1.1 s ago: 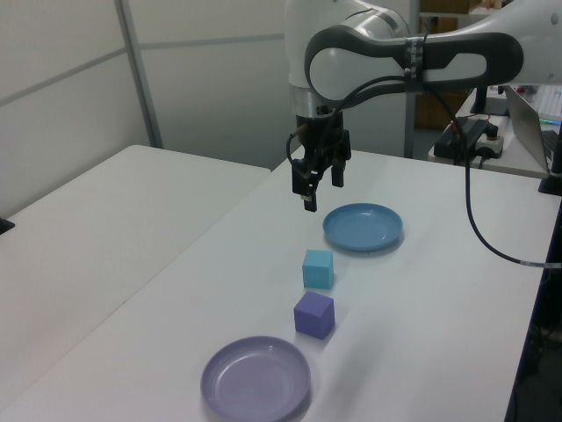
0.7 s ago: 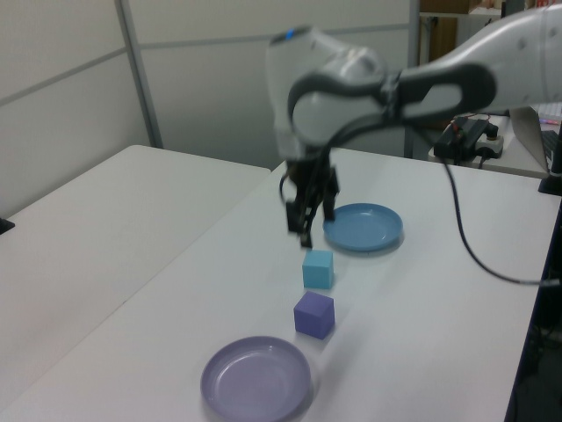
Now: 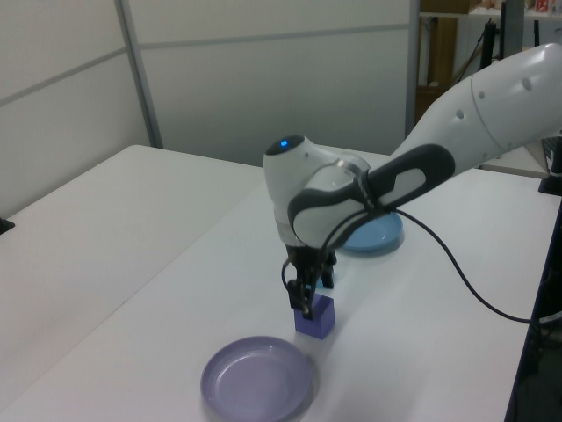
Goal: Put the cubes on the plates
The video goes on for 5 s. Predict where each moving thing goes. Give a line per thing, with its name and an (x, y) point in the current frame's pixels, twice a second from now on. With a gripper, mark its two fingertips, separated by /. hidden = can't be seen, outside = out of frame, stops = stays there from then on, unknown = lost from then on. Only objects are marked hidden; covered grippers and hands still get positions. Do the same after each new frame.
purple cube: (314, 315) (310, 308) (285, 299) (263, 352) (266, 362) stops
light blue cube: (318, 269) hidden (318, 269) (318, 269) (318, 269) (318, 269) (318, 269) (316, 268) (317, 253) (353, 208) (359, 208)
gripper: (328, 290)/(310, 319) (329, 299)/(312, 323) (284, 275)/(268, 293) (272, 345)/(258, 368) (267, 321)/(243, 358) (309, 235)/(290, 264) (327, 235)/(321, 262) (334, 255)/(327, 280) (319, 250)/(311, 264) (374, 206)/(362, 217) (372, 209)/(359, 218)

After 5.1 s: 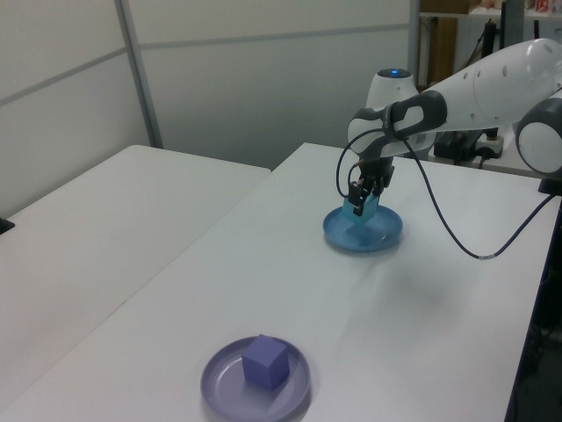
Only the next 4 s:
gripper: (373, 205)/(358, 215) (370, 187)/(349, 200) (350, 174)/(325, 187) (331, 200)/(303, 225) (338, 185)/(314, 207) (335, 172)/(311, 192) (336, 173)/(311, 193) (334, 175)/(310, 196) (330, 181)/(306, 202)

